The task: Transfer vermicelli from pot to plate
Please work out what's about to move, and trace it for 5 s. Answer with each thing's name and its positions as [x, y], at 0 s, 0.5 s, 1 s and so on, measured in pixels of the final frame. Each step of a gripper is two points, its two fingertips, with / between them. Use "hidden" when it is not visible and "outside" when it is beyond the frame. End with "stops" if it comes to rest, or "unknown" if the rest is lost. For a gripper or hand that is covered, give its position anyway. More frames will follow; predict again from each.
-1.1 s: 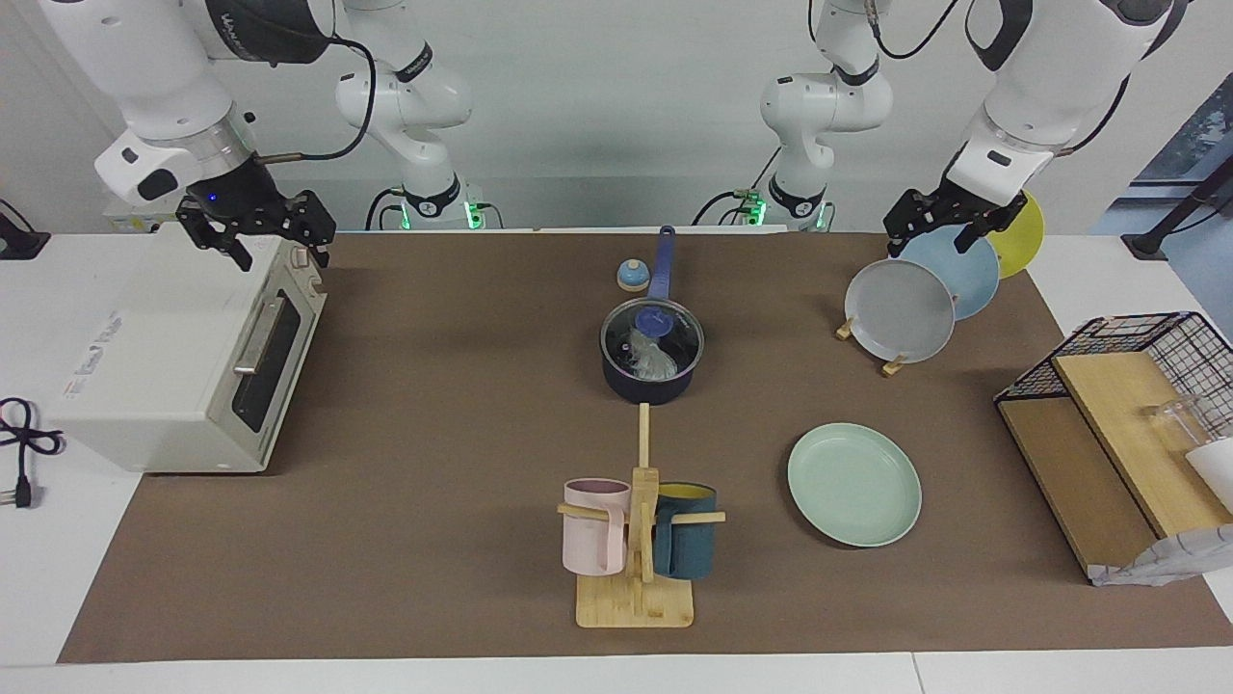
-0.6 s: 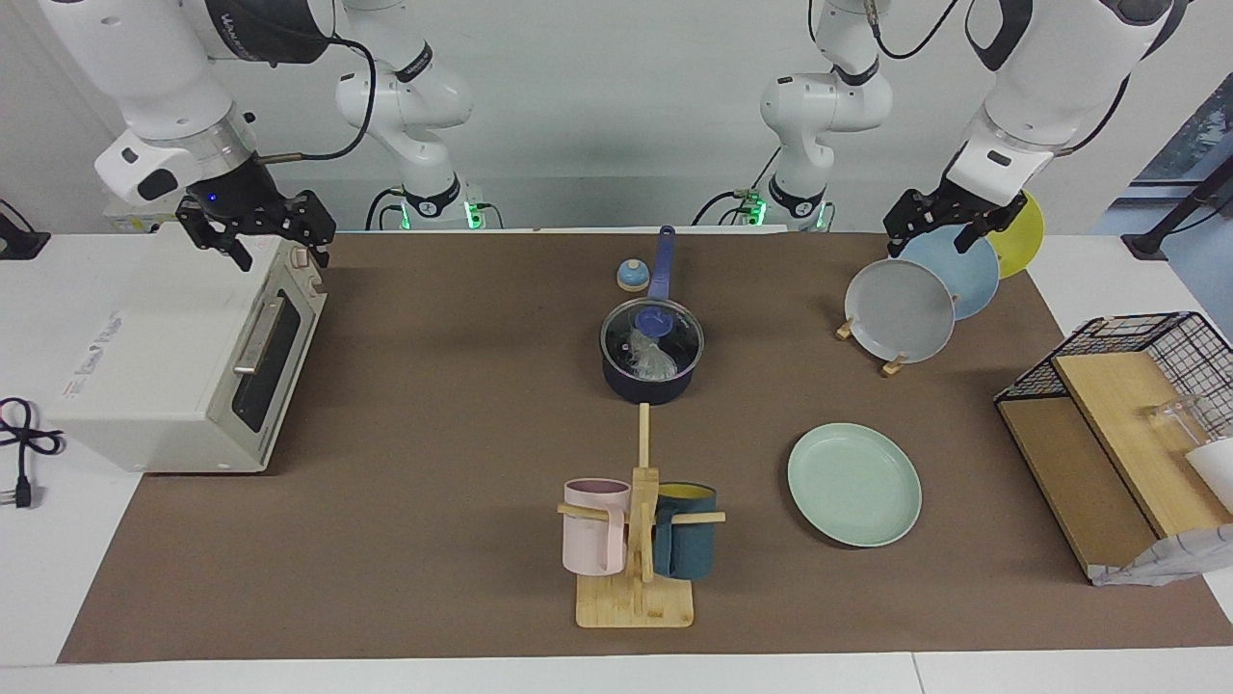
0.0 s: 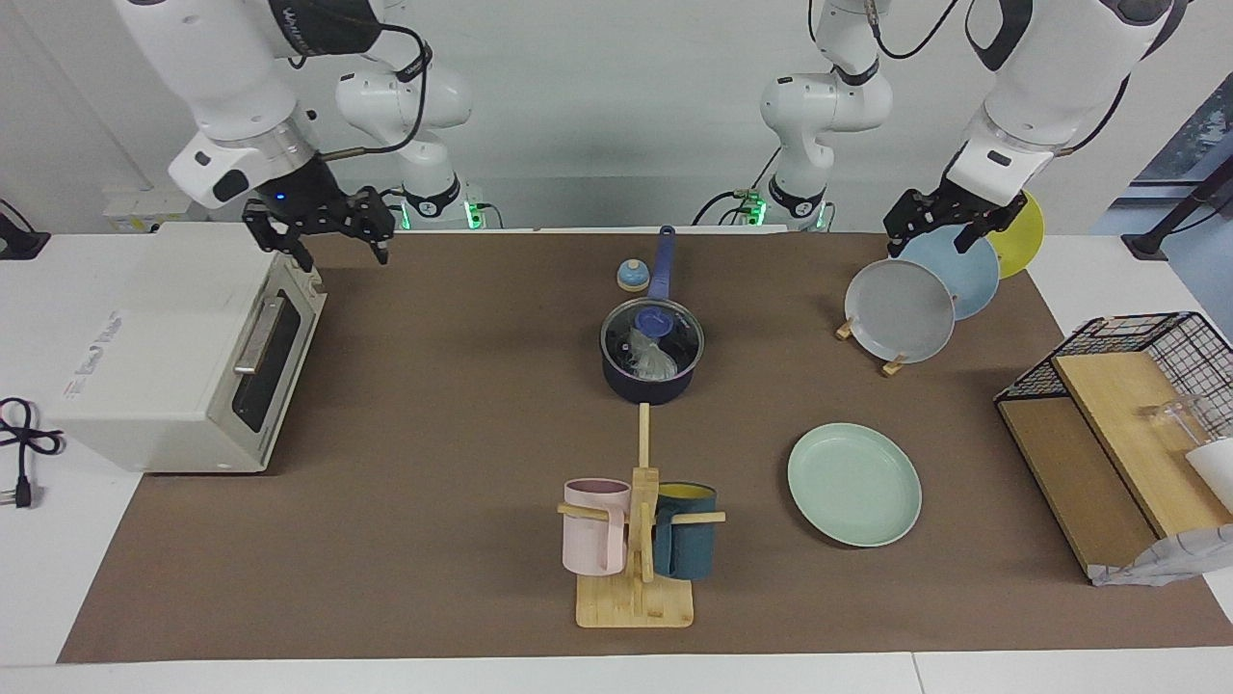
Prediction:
glass pot lid with blue knob: [651, 339] [651, 339] [651, 339] [651, 339] [651, 339] [650, 339] [607, 352] [510, 380] [436, 404] [433, 406] [424, 401]
robot's left gripper: [898, 252]/[960, 247] [898, 252]/[960, 247] [898, 252]/[960, 247] [898, 252]/[960, 247] [898, 252]/[960, 247] [898, 252]/[960, 247] [898, 252]/[960, 247] [887, 250]/[950, 246] [747, 280]/[808, 283] [639, 347]/[692, 351] [628, 362]/[678, 367]
robot's right gripper: [313, 267]/[382, 260] [481, 275]/[547, 273] [617, 309]/[676, 309] [634, 322]/[688, 320] [632, 326]/[676, 325] [635, 327]/[672, 325] [602, 330]/[642, 328] [485, 369]/[527, 363] [398, 396]/[438, 387] [412, 395]/[449, 385] [399, 392]/[439, 383]

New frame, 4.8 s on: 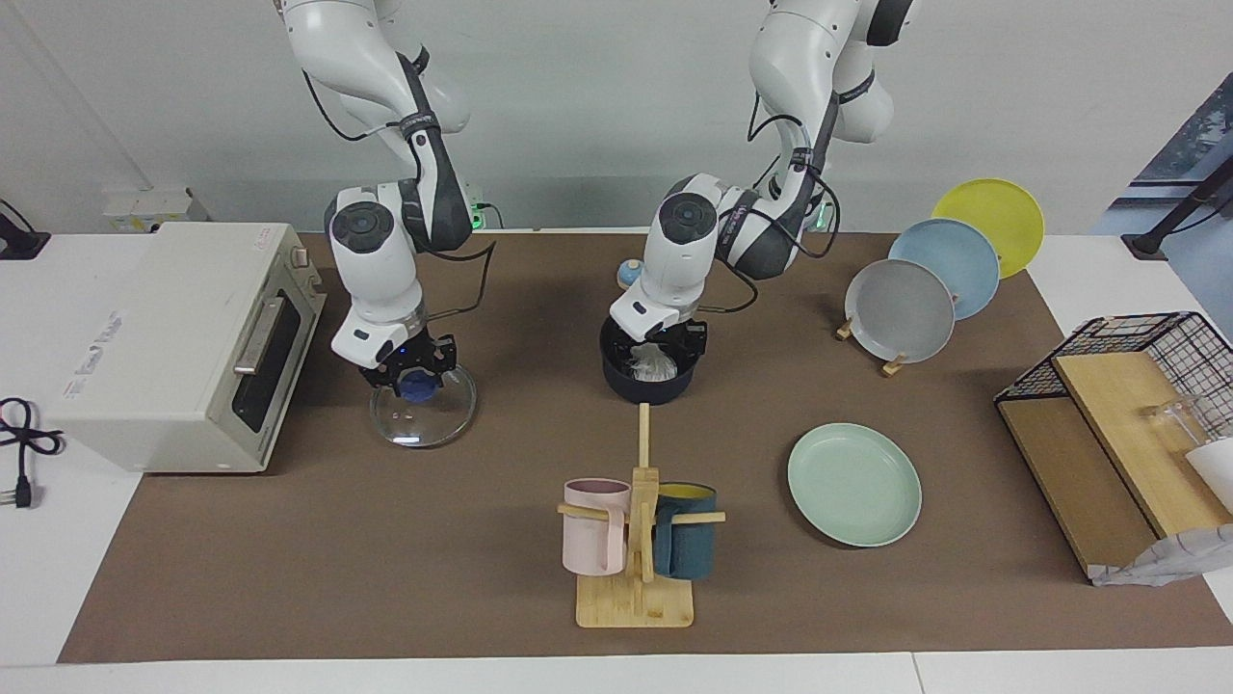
white vermicelli bundle: [651, 353] [652, 354] [661, 350] [759, 346] [850, 392] [859, 454] [853, 475] stops
robot's left gripper: [628, 359]/[679, 364] [632, 364]/[670, 367] [651, 358]/[662, 359] [754, 312]/[764, 312] [880, 392]/[890, 392] [863, 460]/[872, 461] [859, 472]/[869, 473] [863, 436]/[916, 440] [914, 309]/[979, 306] [928, 252]/[991, 246] [915, 252]/[978, 247]
robot's right gripper: [401, 393]/[438, 385] [387, 390]/[441, 378] [342, 337]/[407, 328] [311, 269]/[381, 268] [282, 262]/[351, 264] [284, 258]/[353, 259] [281, 260]/[350, 261] [258, 259]/[325, 263] [261, 259]/[329, 263] [262, 260]/[332, 260] [278, 257]/[348, 255]

